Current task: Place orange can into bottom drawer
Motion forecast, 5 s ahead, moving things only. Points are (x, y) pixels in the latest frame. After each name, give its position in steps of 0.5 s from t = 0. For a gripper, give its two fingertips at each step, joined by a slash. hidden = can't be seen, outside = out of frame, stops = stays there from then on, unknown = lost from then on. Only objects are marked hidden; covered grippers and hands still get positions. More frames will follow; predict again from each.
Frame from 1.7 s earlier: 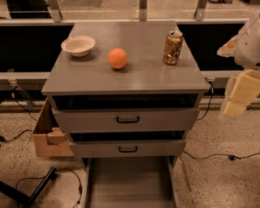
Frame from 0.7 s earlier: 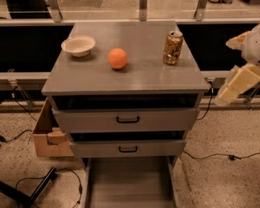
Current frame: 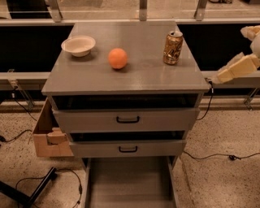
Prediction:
orange soda can: (173, 48) (173, 48) (173, 48) (173, 48) (173, 48) (173, 48) (173, 48) (173, 48) (171, 48) (170, 47) (176, 41)
robot gripper: (213, 80)/(242, 30) (206, 78)/(239, 32) (196, 71)/(229, 32) (183, 62)/(216, 32) (175, 56)/(207, 32) (170, 53)/(200, 33) (165, 51)/(191, 33) (162, 49)/(182, 33) (162, 46)/(176, 34) (161, 44)/(172, 33) (166, 37)/(179, 25)

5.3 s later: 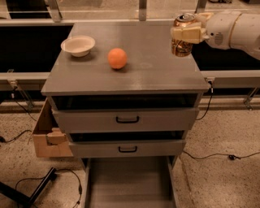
orange soda can: (183, 35) (200, 50) (213, 85) (222, 117) (219, 131) (215, 137) (213, 137) (199, 150) (188, 160) (177, 170) (173, 173)
robot gripper: (172, 32)/(186, 17) (186, 48)/(204, 29) (198, 84)/(216, 64) (207, 116)/(225, 98) (207, 129)/(223, 114) (205, 134)/(219, 121) (204, 135)/(218, 122) (190, 148)/(202, 136) (180, 158)/(191, 147) (170, 168)/(180, 157) (166, 172)/(177, 161)

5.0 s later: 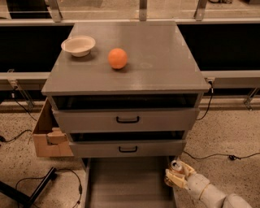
orange soda can: (173, 173) (159, 172) (141, 172) (130, 174) (122, 175) (116, 179) (113, 184) (111, 188) stops
robot gripper: (166, 172)/(177, 161) (152, 171)/(161, 160) (135, 173)/(143, 161) (124, 175)/(132, 164) (116, 179)/(123, 166) (110, 183)/(117, 169) (107, 188)/(113, 174) (105, 191)/(111, 178) (104, 191)/(110, 178) (104, 192)/(110, 177) (103, 203)/(117, 169)

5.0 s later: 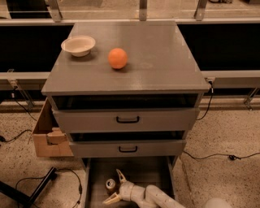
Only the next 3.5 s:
robot gripper: (103, 203)/(117, 169) (105, 204)/(118, 171) (109, 206)/(120, 173) (118, 206)/(126, 176) (123, 206)/(129, 179) (125, 206)/(132, 180) (130, 206)/(138, 184) (135, 206)/(143, 192)

